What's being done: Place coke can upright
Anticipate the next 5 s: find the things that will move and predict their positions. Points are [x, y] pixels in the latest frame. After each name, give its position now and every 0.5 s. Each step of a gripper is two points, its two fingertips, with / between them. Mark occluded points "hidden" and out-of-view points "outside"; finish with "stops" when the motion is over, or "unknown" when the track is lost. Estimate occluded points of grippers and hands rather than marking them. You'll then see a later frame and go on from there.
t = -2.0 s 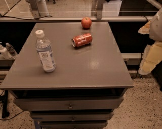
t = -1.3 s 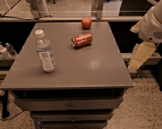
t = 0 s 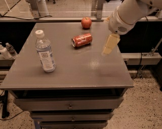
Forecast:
red coke can: [82, 40] [82, 40] [82, 40] [82, 40] [82, 40] [82, 40] [82, 40] [83, 40] [83, 41] [85, 37] [88, 34]
robot gripper: [104, 54]/[104, 21] [99, 51]/[99, 19] [93, 48]/[91, 17] [87, 48]/[82, 19] [84, 49]/[76, 21] [85, 51]/[75, 25] [85, 52]/[75, 27] [83, 50]/[76, 31] [81, 47]/[77, 35] [82, 43]/[78, 32] [83, 39]/[79, 28]

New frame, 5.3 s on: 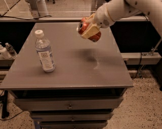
red coke can: [89, 31] [90, 29] [92, 30] [94, 31] [94, 32] [95, 34] [97, 38] [98, 43] [98, 45] [99, 46] [99, 46]
robot gripper: [83, 37]/[79, 26] [83, 32]/[82, 22] [85, 31]/[86, 23] [87, 31]/[89, 24] [88, 32]/[90, 25] [89, 34]/[91, 27] [92, 38]/[94, 30] [92, 43]/[94, 35] [93, 44]/[95, 37] [93, 45]/[96, 38] [94, 45]/[97, 38]

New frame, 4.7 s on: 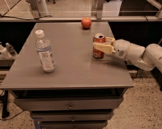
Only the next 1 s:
robot gripper: [94, 45]/[96, 38] [95, 47]/[98, 37] [96, 53]/[102, 35]

